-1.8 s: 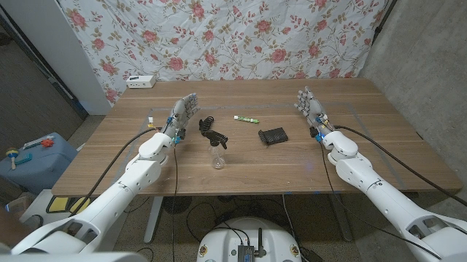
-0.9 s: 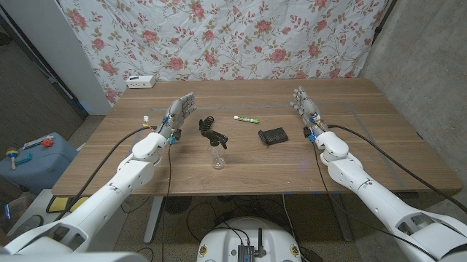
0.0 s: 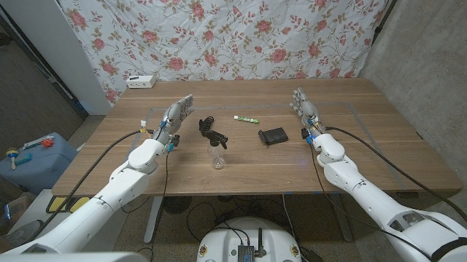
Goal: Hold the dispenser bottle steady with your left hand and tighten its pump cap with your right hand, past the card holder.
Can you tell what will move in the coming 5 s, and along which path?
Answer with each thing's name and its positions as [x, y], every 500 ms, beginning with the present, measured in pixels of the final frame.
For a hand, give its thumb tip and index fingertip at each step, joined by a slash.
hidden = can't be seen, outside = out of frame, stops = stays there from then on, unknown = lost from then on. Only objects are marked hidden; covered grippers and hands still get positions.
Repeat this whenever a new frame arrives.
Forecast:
left robot hand: [194, 110]/[191, 95] [191, 110]/[188, 96] [192, 114]/[191, 100] [190, 117]/[191, 104] [194, 118]/[195, 107] [199, 120]/[198, 110] [203, 126]/[202, 115] [205, 132]/[205, 119] [208, 137]/[208, 122] [209, 140]/[211, 124] [210, 145]/[213, 126]
right robot hand: [290, 104]/[299, 88] [290, 104]/[298, 88] [290, 105]/[298, 89] [290, 106]/[297, 89] [290, 106]/[296, 89] [289, 106]/[295, 89] [290, 107]/[295, 91] [291, 109]/[295, 92] [291, 111]/[296, 94] [292, 112]/[296, 95] [292, 115]/[295, 97]

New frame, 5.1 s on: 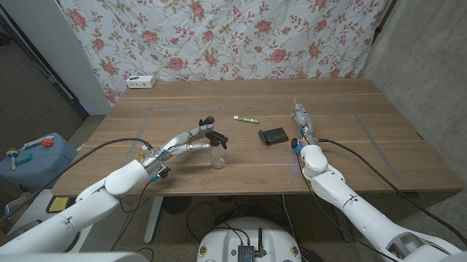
left robot hand: [210, 146]/[213, 126] [212, 148]/[215, 128] [214, 150]/[217, 130] [216, 153]/[219, 132] [217, 156]/[222, 136] [218, 158]/[223, 140] [220, 159]/[225, 142] [222, 160]/[227, 144] [223, 160]/[230, 145] stops

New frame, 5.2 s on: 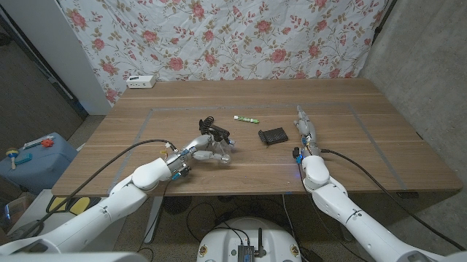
clear spray bottle with black trigger cap: [222, 143] [226, 139] [231, 134] [236, 129] [242, 124] [246, 122] [248, 120] [249, 117] [250, 114] stops
left robot hand: [225, 158]/[233, 143] [231, 154]/[237, 139] [237, 149]/[241, 134] [243, 144]/[245, 128] [249, 139]/[251, 124] [254, 136]/[255, 122] [256, 134]/[257, 120] [258, 131]/[257, 118] [259, 127]/[257, 115] [259, 124]/[256, 112] [258, 123]/[255, 111]
right robot hand: [294, 122]/[298, 106] [296, 121]/[301, 105] [297, 120]/[303, 104] [299, 120]/[304, 102] [300, 119]/[304, 101] [300, 117]/[303, 98] [301, 113]/[301, 96] [301, 109]/[299, 93] [295, 94]/[301, 93] [292, 94]/[302, 90] [290, 97]/[301, 90]

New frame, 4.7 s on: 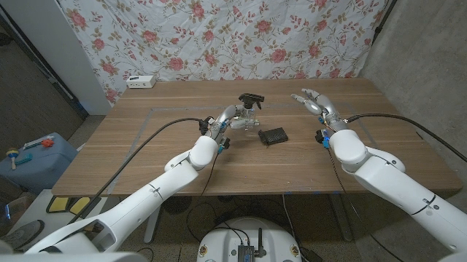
right robot hand: [291, 95]/[302, 90] [290, 98]/[301, 90] [284, 99]/[295, 92] [275, 100]/[287, 92] [268, 99]/[282, 91] [262, 98]/[278, 90] [260, 99]/[277, 92] [257, 99]/[274, 93] [254, 100]/[272, 94] [252, 102]/[270, 96] [251, 106]/[268, 100]

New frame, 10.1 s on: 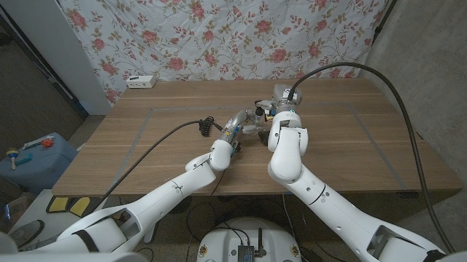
right robot hand: [258, 104]/[269, 106] [258, 103]/[269, 106] [258, 102]/[269, 105] [258, 102]/[268, 104] [258, 101]/[268, 103] [258, 101]/[268, 102] [256, 100]/[268, 101] [260, 99]/[272, 98] [264, 99]/[278, 95] [267, 100]/[279, 95] [271, 103]/[278, 92]

